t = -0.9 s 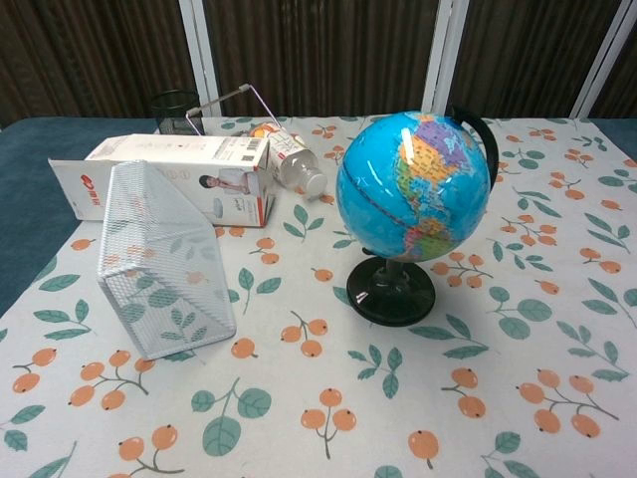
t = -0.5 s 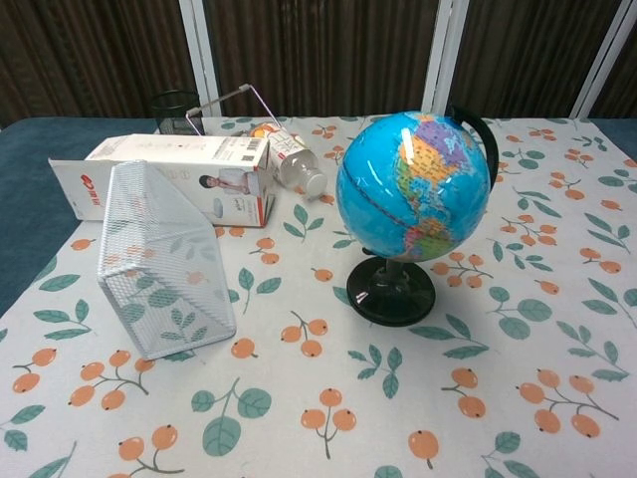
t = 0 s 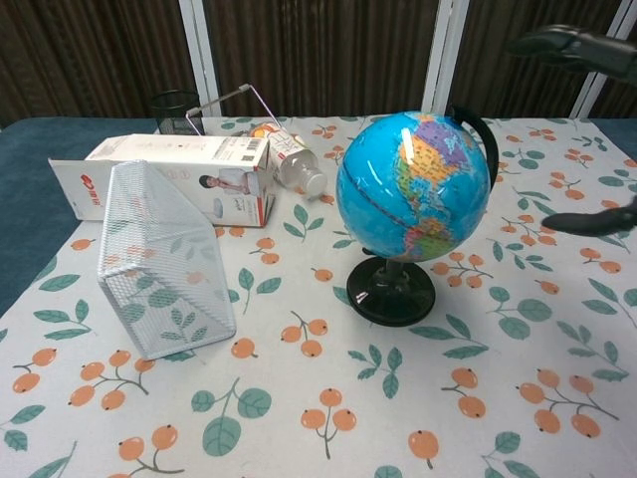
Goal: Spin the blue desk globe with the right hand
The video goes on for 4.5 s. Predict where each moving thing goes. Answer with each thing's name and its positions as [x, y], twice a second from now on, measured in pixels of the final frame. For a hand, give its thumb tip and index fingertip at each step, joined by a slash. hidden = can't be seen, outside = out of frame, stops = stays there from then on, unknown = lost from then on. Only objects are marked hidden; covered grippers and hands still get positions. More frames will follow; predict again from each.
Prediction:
right robot hand: [544, 222]/[509, 48] [422, 196]/[386, 33] [419, 195]/[392, 46] [456, 194]/[431, 56] [480, 198]/[456, 70] [528, 215]/[500, 77] [487, 222]/[456, 71] [414, 222]/[385, 73] [438, 213]/[416, 76] [468, 215]/[446, 96]

